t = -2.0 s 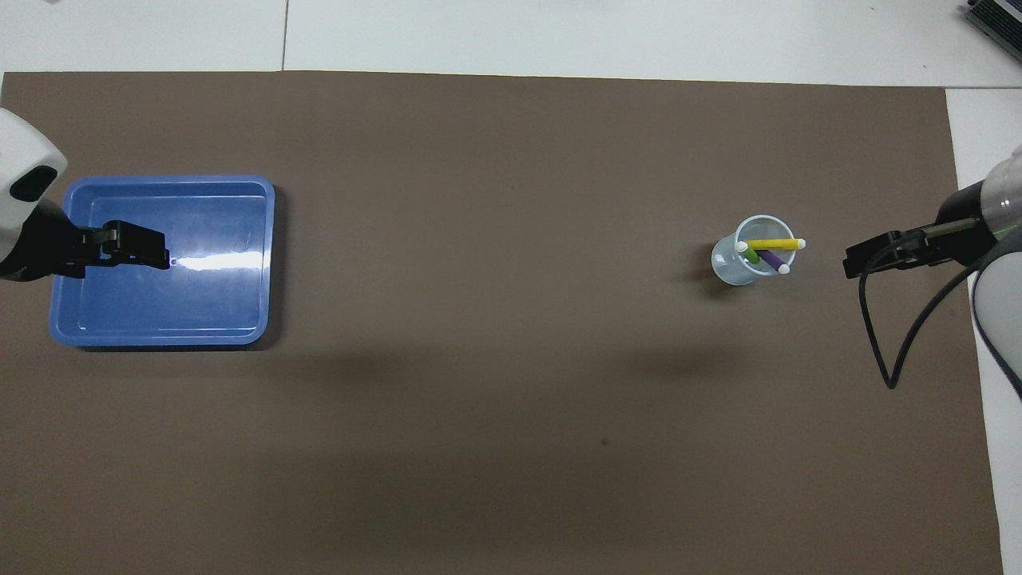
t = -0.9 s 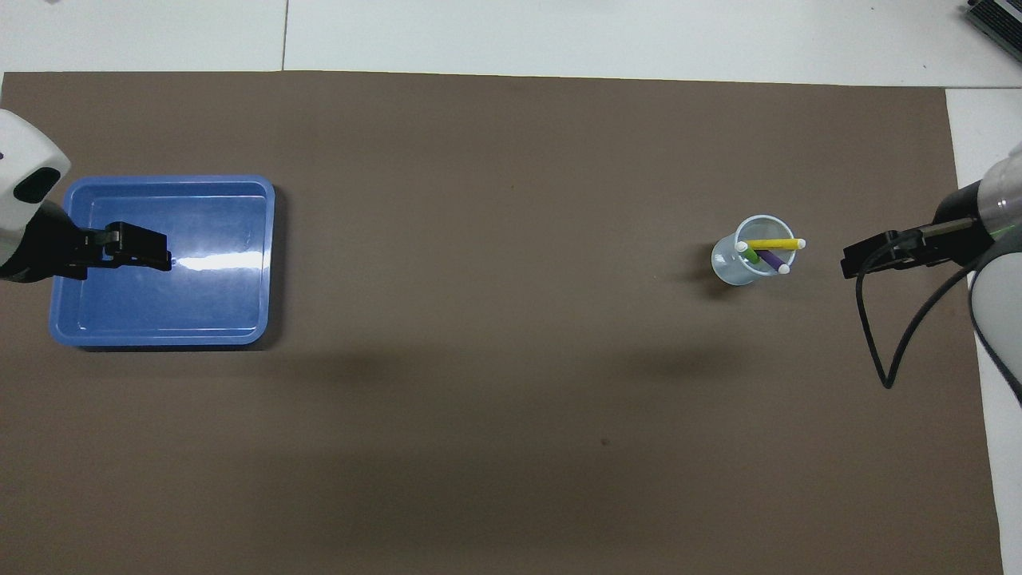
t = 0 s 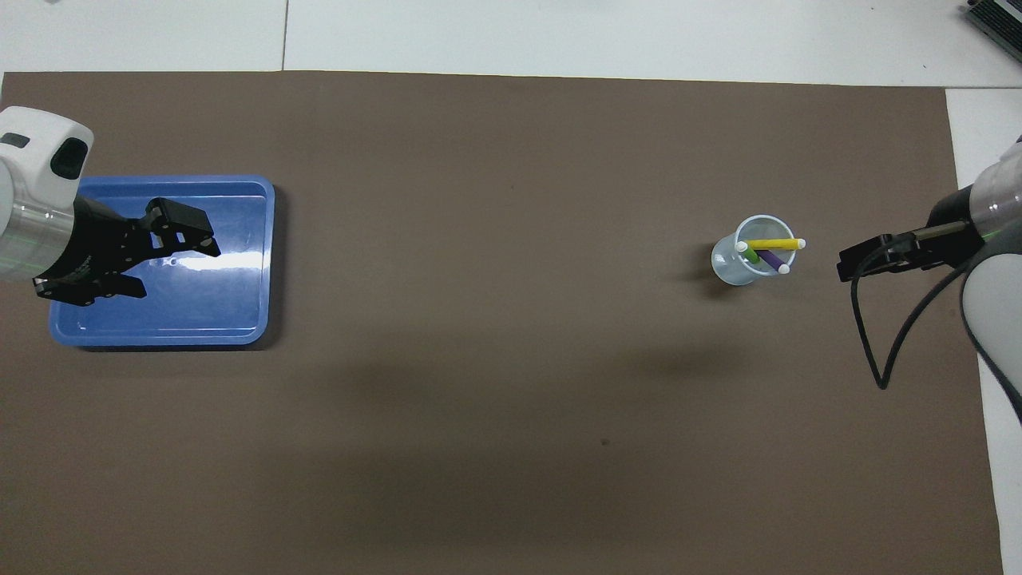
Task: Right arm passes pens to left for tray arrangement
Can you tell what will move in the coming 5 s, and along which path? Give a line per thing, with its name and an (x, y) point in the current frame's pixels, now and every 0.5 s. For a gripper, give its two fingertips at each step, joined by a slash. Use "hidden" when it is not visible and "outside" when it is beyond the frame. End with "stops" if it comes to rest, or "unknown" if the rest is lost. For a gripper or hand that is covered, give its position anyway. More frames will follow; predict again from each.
robot's left gripper: (210, 248)/(141, 285) (230, 237)/(178, 297) (248, 235)/(199, 300) (262, 230)/(219, 298) (287, 222)/(268, 300) (338, 226)/(331, 306) (380, 217)/(389, 297) (421, 214)/(444, 290) (431, 216)/(457, 292) (446, 223)/(474, 297) (459, 223)/(493, 293)
robot's right gripper: (921, 261)/(845, 271) (916, 252)/(843, 268) (890, 228)/(822, 245) (845, 211)/(787, 226) (823, 223)/(787, 232) (807, 233)/(776, 240) (800, 239)/(777, 244) (799, 242)/(785, 245) (799, 241)/(787, 243) (815, 234)/(803, 237) (830, 233)/(818, 235)

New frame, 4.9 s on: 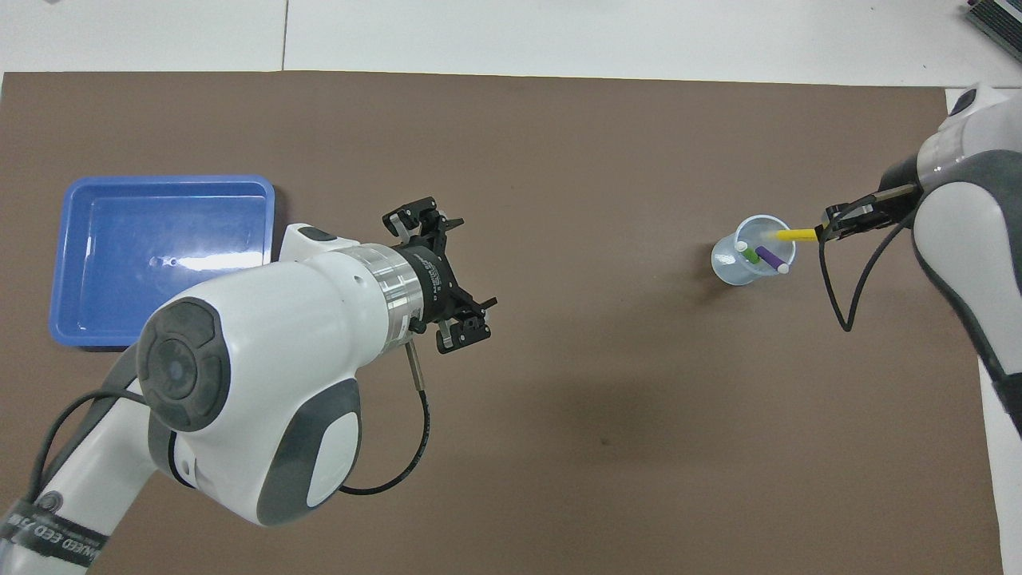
yellow pen: (795, 235) (740, 236) (678, 241) (637, 243) (617, 243) (607, 242) (613, 240) (616, 239) (621, 238) stops
robot's left gripper: (457, 223)/(489, 295) (487, 235)/(525, 303) (566, 254)/(601, 325) (591, 220)/(626, 286) (602, 190)/(636, 252) (606, 203)/(631, 259) (592, 212)/(611, 266) (608, 220)/(627, 275) (609, 221)/(626, 267) (608, 215)/(626, 260) (611, 210)/(630, 257)
robot's right gripper: (833, 232)/(821, 234) (793, 234)/(782, 234) (696, 245)/(684, 242) (676, 244)/(664, 240) (642, 245)/(629, 241) (643, 244)/(631, 241) (649, 241)/(637, 238) (651, 241)/(638, 237) (652, 241)/(639, 237) stops

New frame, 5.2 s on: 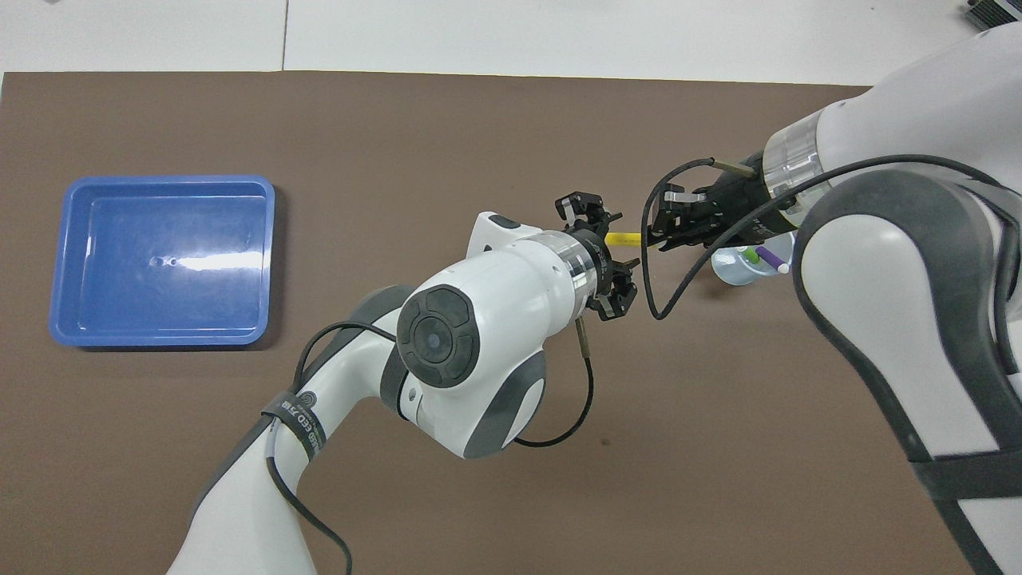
yellow pen: (628, 240) (631, 246) (631, 246) (628, 241) (612, 231) (550, 210) (386, 196) (321, 207) (207, 227) (151, 236) (125, 251)
robot's left gripper: (614, 213)/(632, 258) (628, 234)/(633, 248) (628, 234)/(633, 247) (624, 230)/(629, 244) (598, 219)/(601, 232) (505, 187)/(505, 200) (391, 181)/(387, 193) (290, 209)/(280, 217) (219, 222)/(208, 226) (157, 233)/(146, 234) (132, 250)/(121, 250)
robot's right gripper: (659, 241)/(647, 237) (661, 241)/(649, 237) (661, 241)/(649, 237) (684, 244)/(636, 229) (796, 224)/(730, 210) (900, 234)/(825, 230) (906, 240)/(830, 236) (913, 245)/(837, 240) (913, 246)/(837, 241) stops

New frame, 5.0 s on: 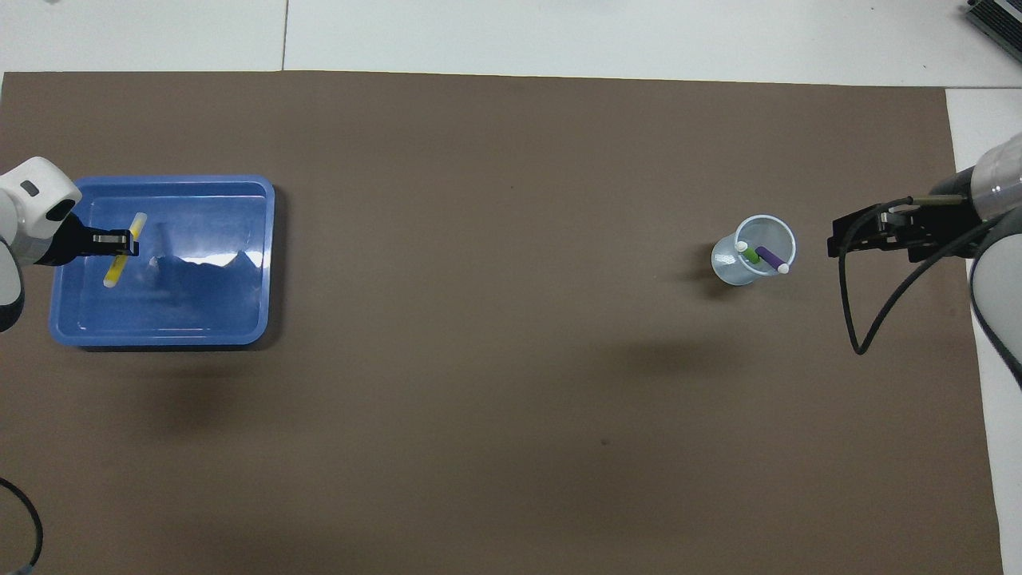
yellow pen: (125, 251) (126, 264) (135, 268) (139, 268) (139, 268) (139, 268) (139, 268) hidden hidden hidden (139, 268)
robot's left gripper: (132, 250)/(121, 250) (131, 262)/(120, 262) (140, 266)/(126, 266) (130, 247)/(100, 248) (192, 216)/(164, 230) (268, 191)/(253, 222) (319, 194)/(306, 233) (388, 217)/(374, 267) (395, 205)/(386, 272) (444, 224)/(435, 291) (499, 241)/(494, 310)
robot's right gripper: (909, 252)/(833, 248) (905, 256)/(830, 251) (903, 262)/(828, 259) (871, 253)/(803, 261) (839, 248)/(779, 256) (812, 260)/(773, 265) (799, 263)/(772, 267) (790, 263)/(768, 266) stops

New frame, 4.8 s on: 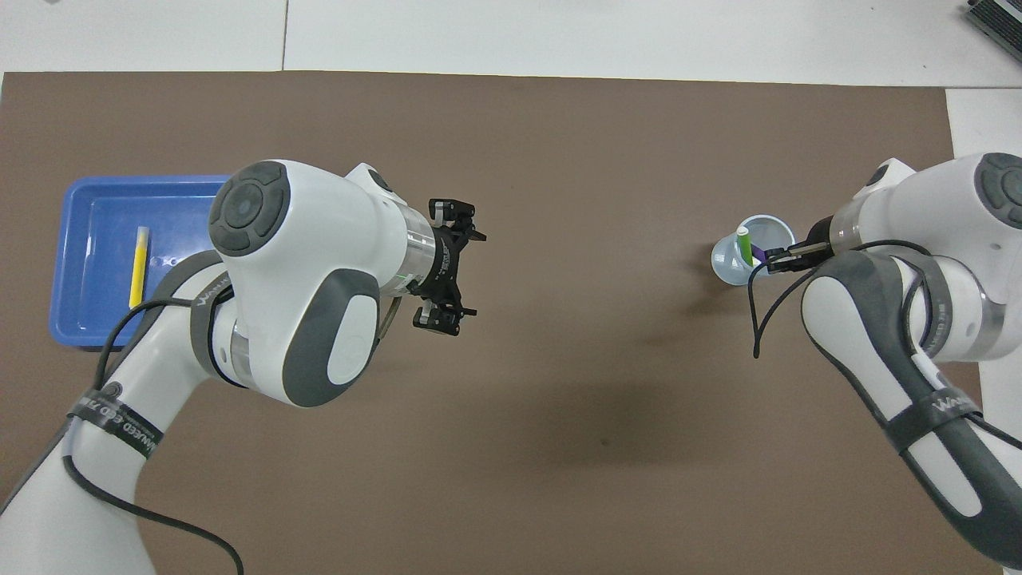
purple pen: (763, 257) (784, 252) (795, 246) (746, 243) (671, 240) (652, 239) (647, 237) stops
robot's left gripper: (478, 237)/(469, 305) (516, 244)/(516, 314) (551, 242)/(558, 314) (589, 238)/(607, 311) (639, 235)/(663, 309) (642, 226)/(662, 287) (647, 203)/(666, 259) (648, 201)/(663, 248) (638, 206)/(652, 252) (636, 206)/(648, 248) (636, 215)/(644, 245)
robot's right gripper: (781, 264)/(771, 265) (808, 257)/(796, 259) (833, 256)/(821, 258) (760, 257)/(749, 255) (693, 253)/(682, 248) (690, 252)/(679, 247) (677, 252)/(666, 248) stops

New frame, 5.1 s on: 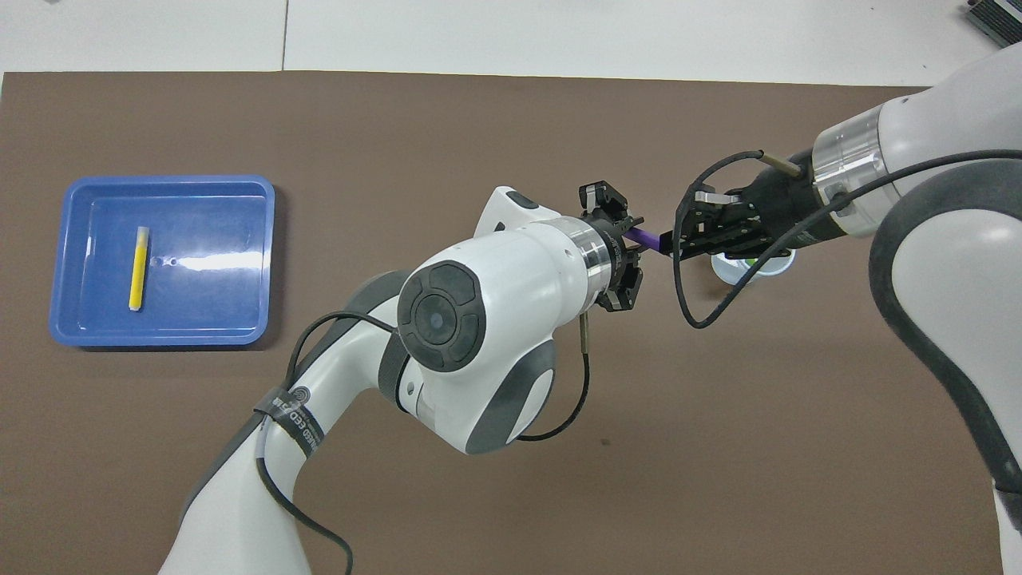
purple pen: (642, 236) (646, 235) (648, 233) (583, 217) (429, 193) (312, 193) (252, 224) (205, 275) (202, 273) (212, 265) (225, 259)
robot's left gripper: (636, 218)/(641, 242) (636, 226)/(639, 242) (639, 214)/(641, 229) (572, 214)/(572, 228) (425, 179)/(423, 193) (297, 179)/(290, 190) (226, 234)/(215, 239) (209, 267)/(198, 267) (213, 262)/(202, 261) (232, 248)/(221, 249) (236, 250)/(212, 252)
robot's right gripper: (675, 250)/(664, 245) (677, 242)/(666, 238) (713, 247)/(664, 226) (810, 231)/(746, 216) (860, 217)/(792, 220) (814, 211)/(753, 223) (796, 212)/(738, 229) (783, 210)/(731, 225) (773, 215)/(736, 226) stops

